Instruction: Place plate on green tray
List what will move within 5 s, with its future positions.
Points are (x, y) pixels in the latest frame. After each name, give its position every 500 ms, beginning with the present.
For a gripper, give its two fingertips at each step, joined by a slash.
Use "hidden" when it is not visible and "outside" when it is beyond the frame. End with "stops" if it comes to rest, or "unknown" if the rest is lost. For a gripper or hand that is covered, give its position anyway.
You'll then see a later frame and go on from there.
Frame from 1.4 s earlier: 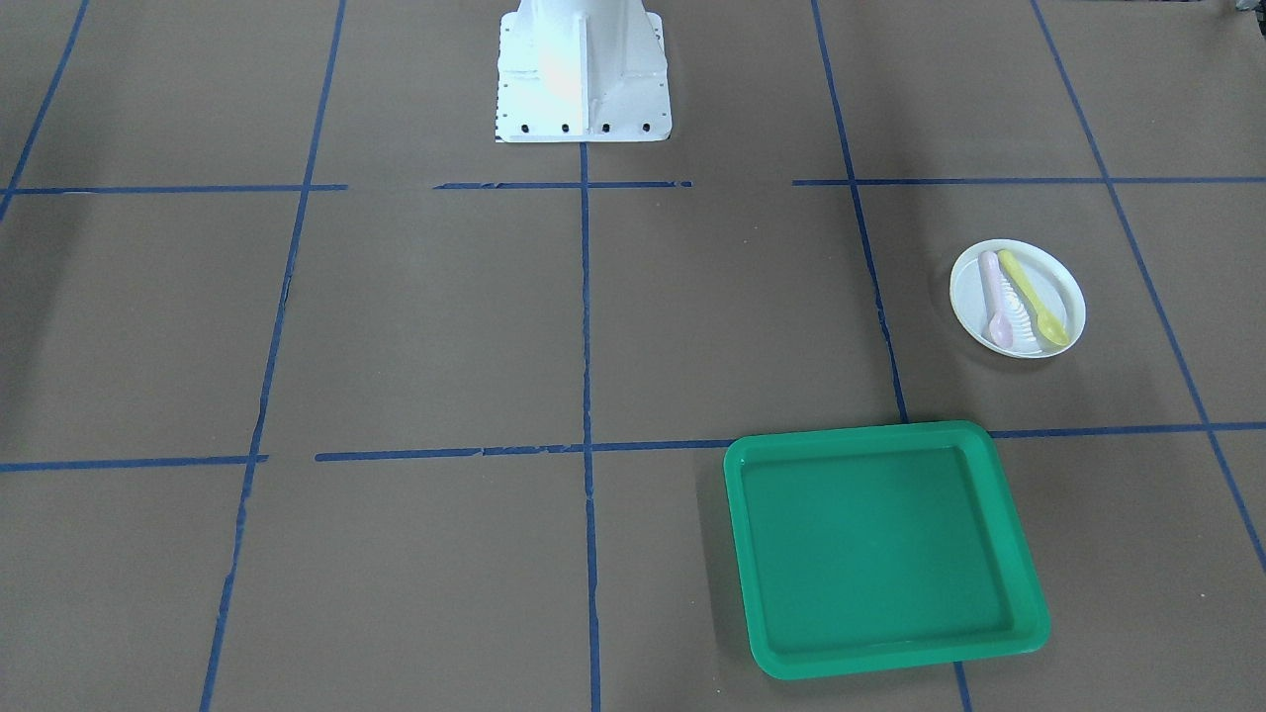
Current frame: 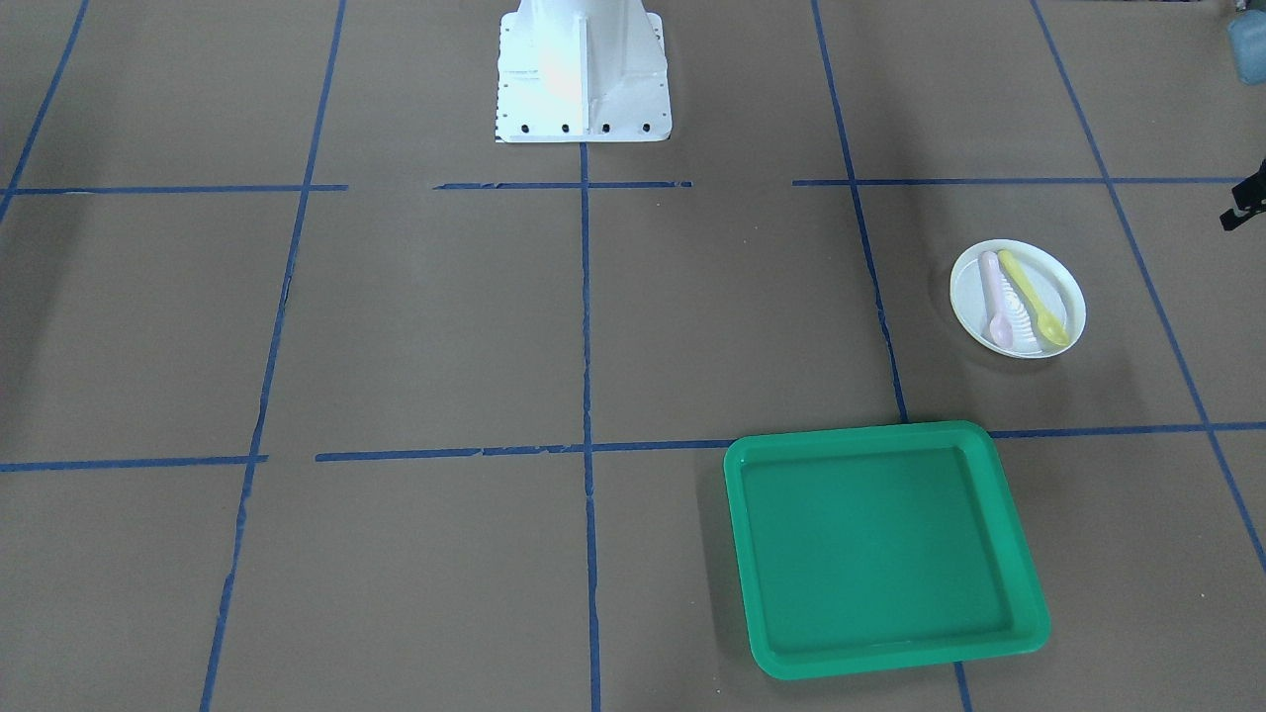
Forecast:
white plate: (1017, 299) (1017, 299) (1017, 299) (1017, 299) (1017, 299) (1017, 299) (1005, 299) (990, 300) (975, 301) (938, 366) (897, 442)
yellow plastic spoon: (1035, 299) (1035, 299) (1035, 299) (1035, 299) (1035, 299) (1035, 299) (1020, 300) (1002, 302) (984, 304) (942, 370) (897, 448)
pink plastic spoon: (995, 301) (995, 301) (995, 301) (995, 301) (995, 301) (995, 301) (982, 302) (966, 303) (950, 304) (911, 370) (868, 448)
robot's left gripper: outside/(1225, 226) (1186, 265)/(1127, 263) (1110, 276)/(1057, 276) (1113, 283)/(1058, 285) (1104, 290)/(1056, 292) (1086, 293)/(1050, 294) (1069, 293)/(1066, 293) (1044, 272)/(1042, 271) (1041, 281)/(1039, 281) (997, 365)/(996, 364) (960, 443)/(958, 443)

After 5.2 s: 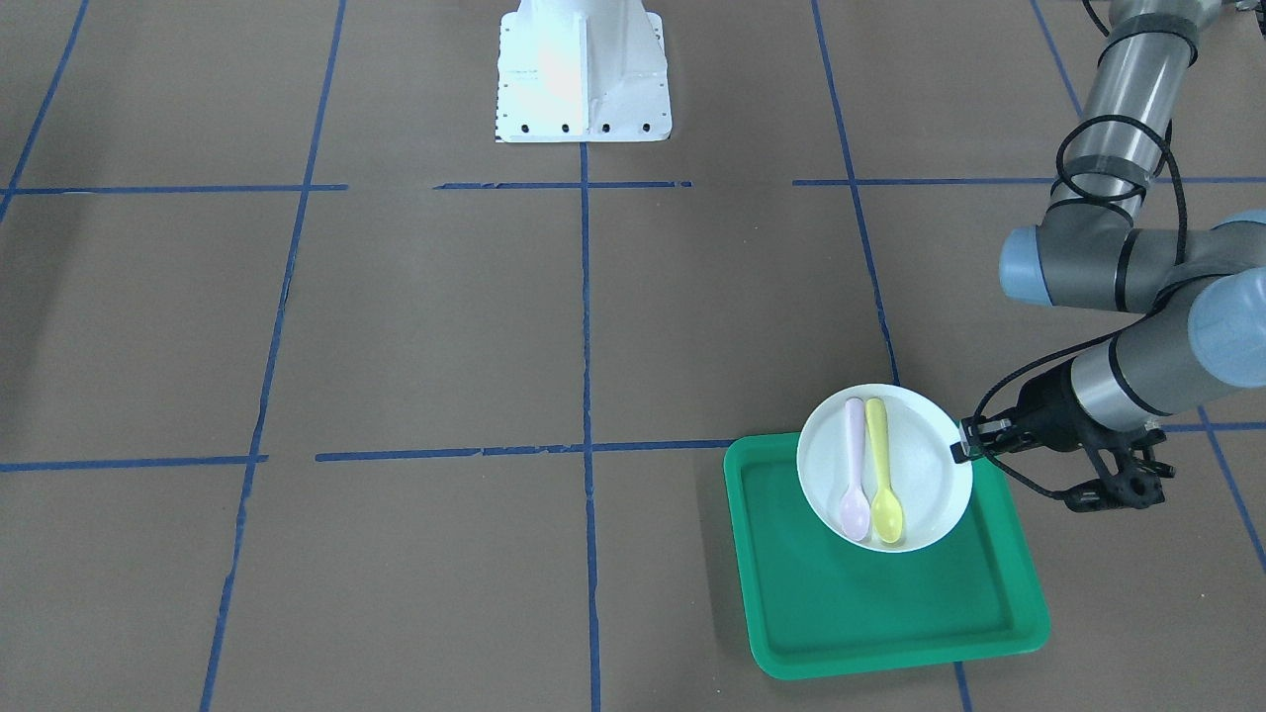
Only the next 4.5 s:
white plate: (884, 467) (884, 499) (884, 529) (880, 533) stops
yellow plastic spoon: (882, 473) (883, 504) (884, 532) (880, 537) stops
pink plastic spoon: (855, 473) (856, 505) (856, 534) (851, 538) stops
robot's left gripper: (958, 454)/(956, 454) (952, 480)/(950, 480) (950, 504)/(949, 505) (949, 513)/(944, 514) (1000, 485)/(948, 496) (1120, 389)/(1054, 391) outside/(1224, 274) outside/(1262, 219) outside outside

